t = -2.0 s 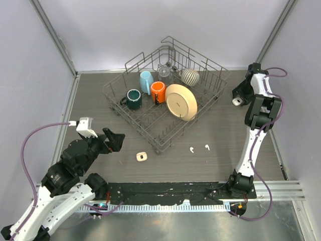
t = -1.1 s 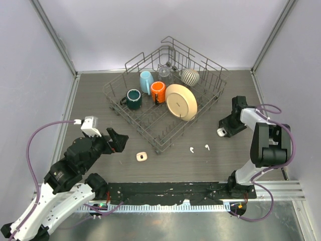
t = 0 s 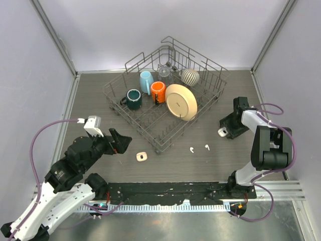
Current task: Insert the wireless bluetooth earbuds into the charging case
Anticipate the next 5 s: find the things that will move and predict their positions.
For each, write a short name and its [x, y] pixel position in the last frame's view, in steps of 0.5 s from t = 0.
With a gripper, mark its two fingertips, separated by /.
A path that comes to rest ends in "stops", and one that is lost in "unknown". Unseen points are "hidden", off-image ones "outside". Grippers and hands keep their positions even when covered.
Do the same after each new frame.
white charging case: [223, 132] [223, 132] [223, 132] [226, 123] [208, 114] [183, 114] [167, 115] [163, 116] [161, 116] [159, 116] [158, 119]
robot's left gripper: [115, 137]/[131, 137] [117, 138]/[133, 138] [117, 137]/[132, 137] [104, 134]/[117, 133] [129, 126]/[143, 129] [144, 114]/[155, 120] [156, 116]/[168, 125] [159, 115]/[168, 121] [163, 116]/[166, 118] [161, 116]/[165, 119] [159, 120]/[163, 124]
robot's right gripper: [222, 128]/[229, 137] [221, 128]/[229, 136] [222, 129]/[228, 135] [225, 118]/[231, 126] [213, 106]/[216, 114] [184, 107]/[186, 116] [166, 109]/[168, 117] [163, 110]/[165, 118] [163, 110]/[164, 118] [161, 111]/[164, 118] [158, 114]/[164, 122]

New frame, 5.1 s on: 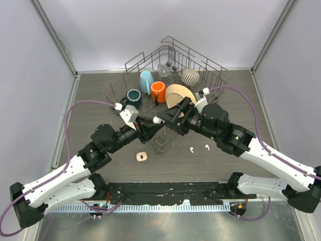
white charging case: [159, 119] [157, 121] [155, 121] [152, 121] [152, 121] [152, 121] [149, 126] [146, 132] [145, 134] [147, 133] [149, 133]
robot's left gripper: [160, 121]/[163, 124] [159, 121]/[162, 125] [157, 121]/[160, 125] [155, 118]/[160, 124] [156, 117]/[159, 123] [157, 118]/[160, 122] [156, 118]/[159, 122] [151, 126]/[153, 131] [151, 131]/[153, 136] [152, 130]/[154, 135] [154, 130]/[156, 136]
robot's right gripper: [157, 115]/[164, 123] [157, 118]/[161, 123] [155, 118]/[158, 125] [153, 117]/[155, 124] [153, 117]/[154, 125] [153, 117]/[154, 124] [153, 117]/[155, 125] [161, 114]/[168, 119] [152, 133]/[162, 132] stops

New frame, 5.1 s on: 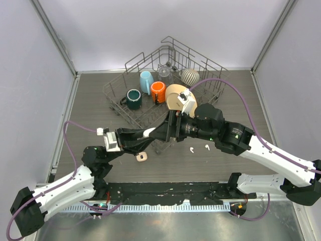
white charging case: [149, 133] [149, 132] [150, 132] [150, 132] [148, 132] [145, 131] [146, 131] [146, 130] stops
robot's right gripper: [151, 133]/[162, 132] [151, 134]/[163, 133] [154, 134]/[165, 133] [154, 129]/[164, 130] [158, 124]/[167, 125] [179, 123]/[190, 126] [148, 132]/[156, 135] [145, 133]/[149, 135] [146, 132]/[148, 134] stops

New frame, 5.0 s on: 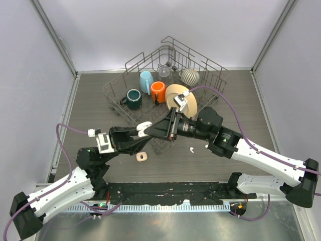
white charging case: [144, 129] [144, 129] [145, 128] [147, 129] [141, 129] [140, 130] [138, 132] [139, 132] [140, 131] stops
robot's left gripper: [150, 126]/[153, 134] [150, 125]/[153, 134] [151, 127]/[153, 133] [152, 127]/[154, 133] [146, 128]/[148, 133] [146, 129]/[149, 135] [143, 131]/[145, 137] [145, 131]/[147, 136] [146, 131]/[148, 136] stops
robot's right gripper: [145, 132]/[147, 133] [145, 132]/[147, 133] [145, 131]/[147, 133] [150, 131]/[154, 133] [201, 124]/[212, 129] [211, 141]/[224, 144] [205, 145]/[216, 148] [203, 144]/[214, 148] [202, 145]/[212, 149] [199, 143]/[208, 147] [202, 146]/[210, 150]

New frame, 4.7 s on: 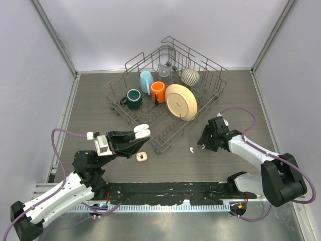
robot's right gripper: [198, 144]/[206, 147] [204, 145]/[211, 148] [204, 145]/[211, 147] [203, 143]/[210, 146] [203, 143]/[209, 146] [204, 143]/[208, 145] [203, 143]/[208, 145] [204, 144]/[207, 145] [204, 146]/[207, 146] stops

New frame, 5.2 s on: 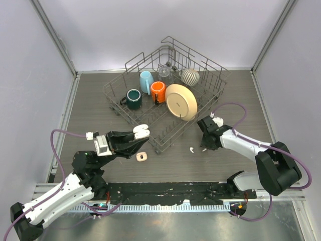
white charging case: [141, 132] [137, 130] [137, 130] [139, 130] [143, 129] [148, 128] [151, 130] [151, 131] [151, 132] [151, 132] [148, 132]
white earbud: [204, 149] [205, 139] [207, 128] [210, 116] [190, 120] [172, 123] [163, 126] [158, 129] [157, 129] [159, 128] [153, 133]
robot's left gripper: [146, 131]/[148, 136] [141, 130]/[144, 135] [141, 129]/[143, 134] [144, 129]/[146, 134] [148, 128]/[150, 133] [152, 128]/[155, 133] [155, 131]/[157, 136] stops
robot's right gripper: [204, 147]/[208, 148] [206, 139]/[209, 140] [209, 125]/[212, 126] [210, 111]/[214, 112] [197, 112]/[201, 112] [169, 123]/[173, 121] [161, 126]/[165, 123] [155, 129]/[159, 127] [155, 128]/[159, 126] [158, 127]/[162, 125] [210, 117]/[214, 117]

